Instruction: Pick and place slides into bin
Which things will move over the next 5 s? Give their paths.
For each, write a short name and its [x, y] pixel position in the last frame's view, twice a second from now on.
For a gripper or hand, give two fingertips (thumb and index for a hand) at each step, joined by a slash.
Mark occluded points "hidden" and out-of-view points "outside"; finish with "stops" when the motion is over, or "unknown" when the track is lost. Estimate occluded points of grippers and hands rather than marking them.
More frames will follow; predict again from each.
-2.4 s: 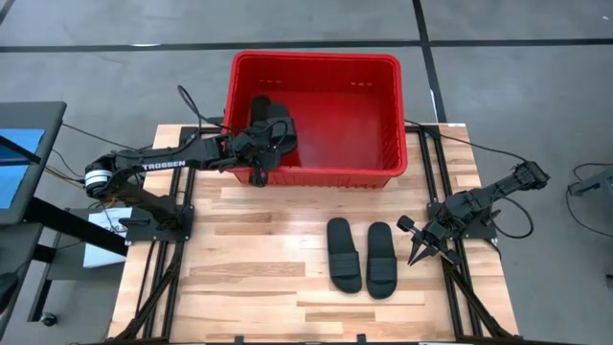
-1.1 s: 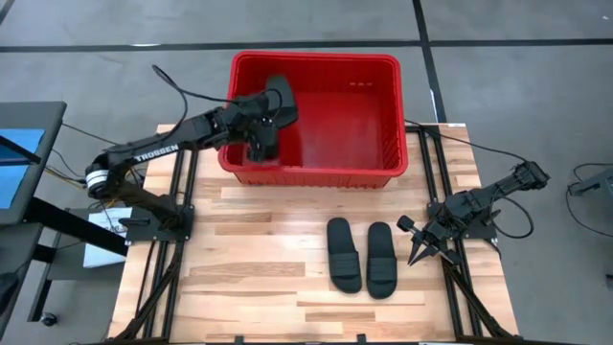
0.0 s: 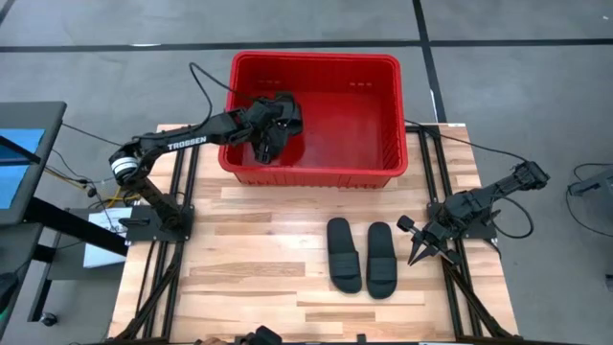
black slide sandal: [288, 115] [288, 116] [291, 123] [292, 127] [293, 132] stops
hand on the left: [226, 343]/[213, 338] [226, 343]/[213, 339] [224, 343]/[212, 340] [230, 343]/[221, 339] [235, 343]/[229, 338] [239, 343]/[237, 337] outside outside outside outside outside
robot's left gripper: [285, 133]/[285, 133] [285, 134]/[285, 134] [285, 133]/[284, 138] [282, 133]/[281, 140] [279, 132]/[278, 140] [279, 123]/[278, 131] [288, 101]/[289, 111] [290, 104]/[294, 115] [282, 146]/[285, 156] [267, 186]/[269, 197] [254, 214]/[254, 224]

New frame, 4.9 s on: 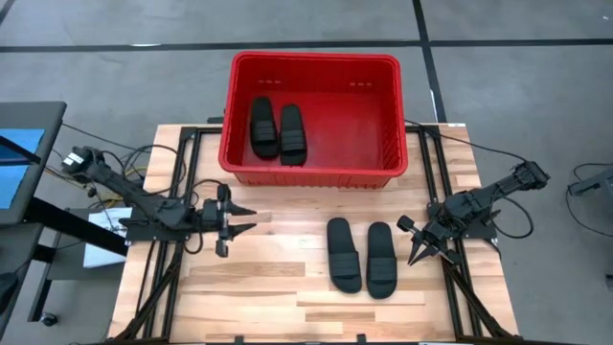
robot's left gripper: [257, 213]/[256, 223] [244, 213]/[243, 223] [239, 211]/[239, 221] [234, 214]/[234, 224] [233, 209]/[233, 219] [235, 191]/[235, 201] [238, 200]/[236, 210] stops
robot's right gripper: [410, 266]/[409, 265] [410, 266]/[409, 265] [410, 266]/[409, 265] [410, 266]/[409, 265] [410, 266]/[409, 265] [411, 264]/[411, 264] [398, 245]/[398, 244] [394, 240]/[393, 239] [382, 240]/[382, 239] [386, 253]/[385, 251] [387, 243]/[386, 236]

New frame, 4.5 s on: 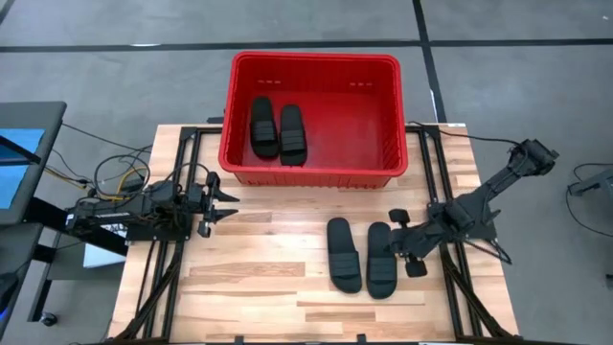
black slide sandal: [381, 261] [381, 261] [381, 261] [381, 261] [381, 261] [388, 259] [392, 259] [390, 248] [385, 227] [382, 172] [379, 117]
robot's right gripper: [386, 253]/[385, 251] [387, 243]/[386, 236] [385, 228]/[386, 222] [383, 226]/[384, 220] [386, 223]/[386, 223] [400, 222]/[400, 222] [399, 226]/[399, 226] [398, 220]/[398, 220] [395, 201]/[395, 201] [405, 140]/[405, 140] [409, 79]/[409, 79]

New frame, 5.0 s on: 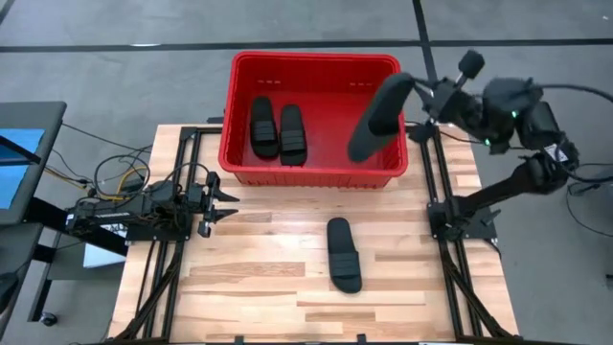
black slide sandal: [379, 117] [368, 84] [370, 94] [371, 115] [370, 125] [369, 134] [368, 137] stops
hand on the right: outside outside [450, 301]/[464, 284] [438, 301]/[453, 284] [435, 306]/[450, 290] [429, 310]/[443, 294] [426, 310]/[440, 293] [425, 310]/[439, 294] [422, 310]/[438, 292] [415, 311]/[431, 292] [403, 321]/[418, 306]
robot's right gripper: [409, 79]/[409, 79] [386, 47]/[386, 47] [377, 60]/[377, 60] [374, 84]/[374, 84] [374, 90]/[374, 90] [371, 100]/[371, 100] [371, 105]/[371, 105] [371, 108]/[371, 108] [371, 110]/[371, 106] [366, 98]/[367, 93] [348, 108]/[348, 103]

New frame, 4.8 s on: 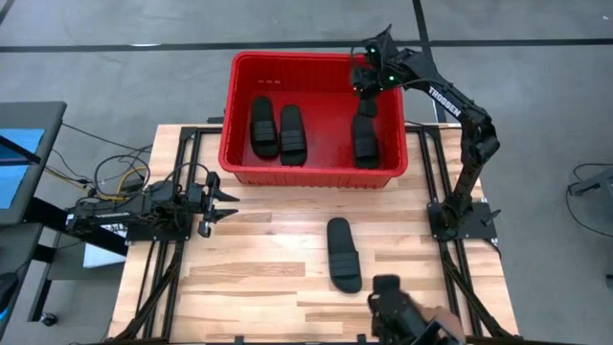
robot's right gripper: [352, 95]/[353, 89] [346, 131]/[345, 126] [352, 174]/[351, 169] [342, 216]/[342, 210] [335, 227]/[334, 222] [334, 224]/[335, 218] [336, 219]/[336, 214] [336, 219]/[337, 213] [338, 224]/[338, 216] [338, 224]/[338, 224] [343, 227]/[343, 227]

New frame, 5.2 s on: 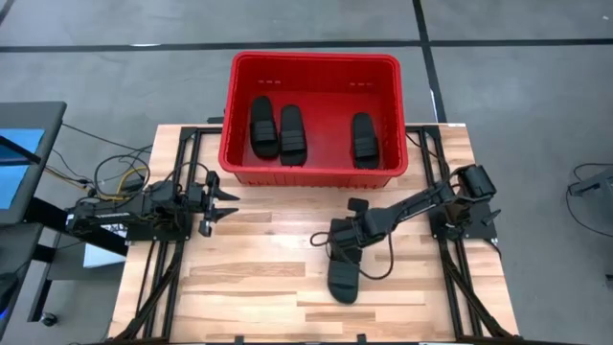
black slide sandal: [344, 265] [340, 258] [328, 247] [317, 231] [325, 170] [332, 116] [337, 88] [339, 93] [339, 102] [338, 112] [337, 122]
hand on the right: outside outside outside outside outside outside outside [383, 295]/[390, 279] [380, 299]/[387, 284] [375, 307]/[382, 292] [371, 314]/[377, 300]
robot's right gripper: [346, 228]/[346, 228] [339, 222]/[339, 222] [332, 218]/[332, 217] [330, 201]/[330, 201] [343, 145]/[343, 145] [352, 78]/[352, 78] [355, 45]/[355, 45] [345, 55]/[345, 55] [341, 72]/[341, 72] [337, 88]/[337, 88] [336, 92]/[336, 92]

